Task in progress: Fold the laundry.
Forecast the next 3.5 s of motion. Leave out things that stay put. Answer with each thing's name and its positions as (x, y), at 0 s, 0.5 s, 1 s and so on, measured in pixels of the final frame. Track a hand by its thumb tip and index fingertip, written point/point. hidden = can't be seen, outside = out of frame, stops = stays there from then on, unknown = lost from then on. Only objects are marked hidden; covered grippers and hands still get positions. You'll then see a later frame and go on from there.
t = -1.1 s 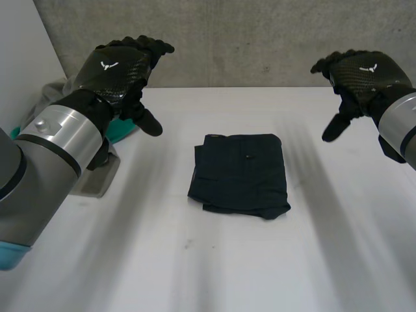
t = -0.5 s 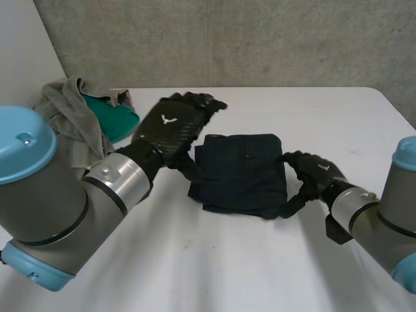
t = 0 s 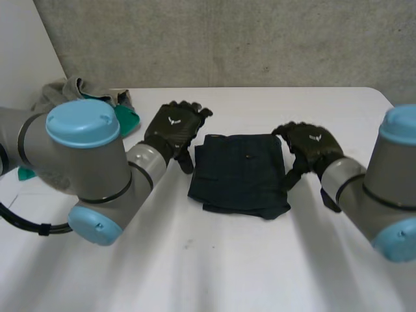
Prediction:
dark folded shorts: (239, 175) (237, 177) (238, 176) (238, 176) (236, 174) (315, 143) (352, 137) (389, 140)
left black-gloved robot hand: (188, 172)/(211, 114) (197, 192)/(214, 159) (202, 166)/(225, 118) (213, 185)/(255, 110) (213, 187)/(253, 113) (212, 182)/(255, 109) (214, 186)/(254, 117) (218, 190)/(257, 122)
right black-gloved robot hand: (283, 189)/(273, 133) (269, 198)/(261, 155) (285, 177)/(278, 124) (273, 217)/(272, 167) (263, 198)/(264, 172) (355, 155)/(349, 130) (389, 143)/(385, 121) outside

